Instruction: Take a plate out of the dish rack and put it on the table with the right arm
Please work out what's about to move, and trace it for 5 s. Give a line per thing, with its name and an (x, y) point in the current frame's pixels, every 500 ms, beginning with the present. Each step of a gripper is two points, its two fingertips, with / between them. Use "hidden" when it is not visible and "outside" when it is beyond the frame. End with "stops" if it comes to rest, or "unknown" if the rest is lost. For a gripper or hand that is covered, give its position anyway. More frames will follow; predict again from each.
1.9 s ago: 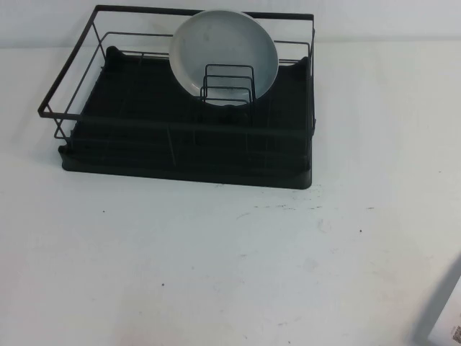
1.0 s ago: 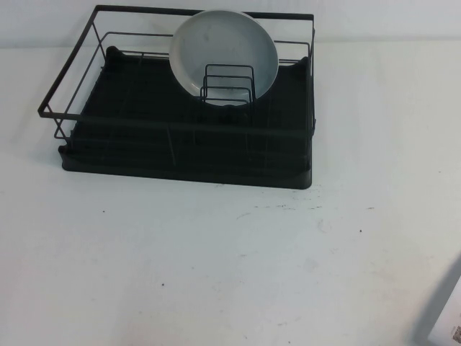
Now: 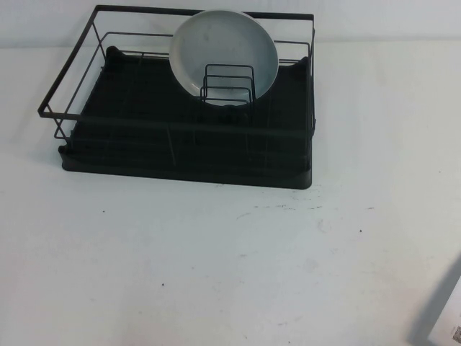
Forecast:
black robot gripper: outside outside outside (385, 60)/(394, 41) (306, 33)/(310, 15) (297, 25)/(301, 10) (280, 14)/(287, 8) (261, 23)/(276, 28) (255, 32)/(272, 44) (257, 36)/(271, 51) (258, 40)/(269, 54)

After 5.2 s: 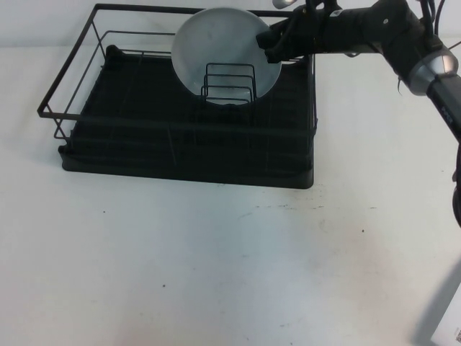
grey round plate: (226, 56) (229, 49) (236, 0) (296, 0) (319, 101) (304, 167) (262, 210) (237, 237) (236, 240) stops
black robot gripper: (258, 40)/(269, 55) (264, 37)/(274, 55) outside outside (393, 145)/(405, 144) (363, 171)/(371, 162) (313, 216)/(314, 191) (284, 237)/(283, 206) (287, 224)/(290, 200) (304, 212)/(310, 191) outside

